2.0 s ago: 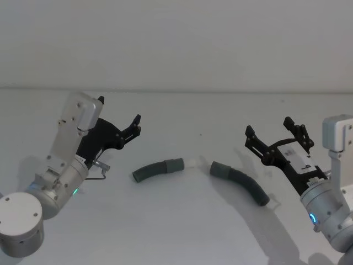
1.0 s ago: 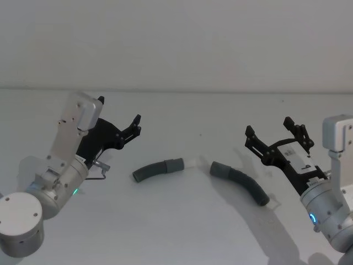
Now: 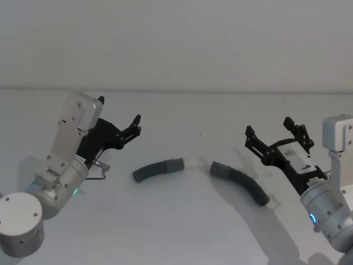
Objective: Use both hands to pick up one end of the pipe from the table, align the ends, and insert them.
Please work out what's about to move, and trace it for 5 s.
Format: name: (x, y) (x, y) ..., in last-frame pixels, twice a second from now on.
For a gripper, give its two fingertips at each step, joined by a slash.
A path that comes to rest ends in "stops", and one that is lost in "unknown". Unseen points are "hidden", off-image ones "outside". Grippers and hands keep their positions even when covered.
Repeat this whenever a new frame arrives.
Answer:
robot's left gripper: (103, 97)/(138, 116) (103, 97)/(138, 116) (106, 97)/(140, 116) (122, 96)/(153, 118) (142, 101)/(166, 125) (155, 118)/(172, 144) (157, 132)/(171, 160) (155, 139)/(168, 167) (156, 144)/(170, 171) (159, 147)/(173, 173) (163, 148)/(176, 175)
robot's right gripper: (249, 129)/(286, 120) (249, 129)/(286, 120) (247, 128)/(283, 118) (235, 131)/(267, 115) (229, 140)/(256, 121) (232, 145)/(256, 126) (233, 152)/(257, 132) (228, 160)/(251, 140) (225, 168)/(247, 148) (228, 180)/(247, 158) (228, 185)/(247, 163)

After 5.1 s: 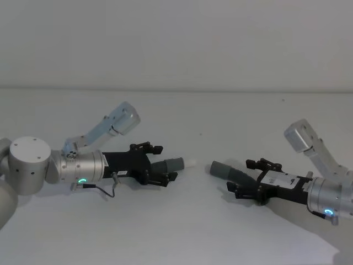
robot's left gripper: (163, 148)/(177, 175) (163, 150)/(176, 177) (162, 151)/(174, 179) (161, 152)/(173, 179) (161, 152)/(173, 180) (161, 152)/(173, 180) (161, 152)/(173, 180) (161, 153)/(173, 180) (164, 158)/(171, 174) (165, 161)/(169, 171) (165, 160)/(169, 170)
robot's right gripper: (229, 185)/(247, 164) (228, 187)/(246, 165) (227, 188)/(245, 166) (227, 188)/(245, 167) (228, 186)/(246, 166) (229, 181)/(244, 166) (234, 176)/(240, 170) (235, 175)/(240, 170) stops

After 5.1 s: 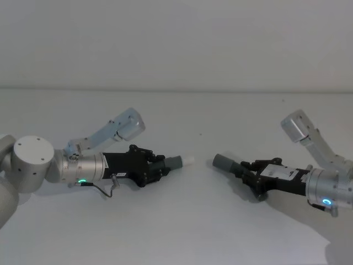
gray hose with white connector: (162, 166) (162, 151) (163, 133) (168, 119) (171, 110) (168, 118) (165, 125) stops
gray hose with open cuff: (243, 173) (249, 159) (250, 150) (251, 144) (253, 137) (254, 129) (247, 133) (239, 140) (238, 136) (234, 135) (232, 132)
robot's left gripper: (165, 159)/(169, 169) (164, 143)/(168, 154) (166, 124)/(170, 136) (172, 107)/(175, 121) (176, 97)/(179, 112) (172, 110)/(174, 124) (169, 116)/(171, 130) stops
robot's right gripper: (236, 171)/(241, 166) (245, 153)/(250, 147) (244, 148)/(249, 140) (243, 150)/(247, 142) (247, 137)/(252, 128) (250, 129)/(255, 120) (240, 135)/(245, 126) (232, 142)/(235, 132) (232, 138)/(236, 128) (228, 137)/(231, 127) (226, 135)/(229, 125)

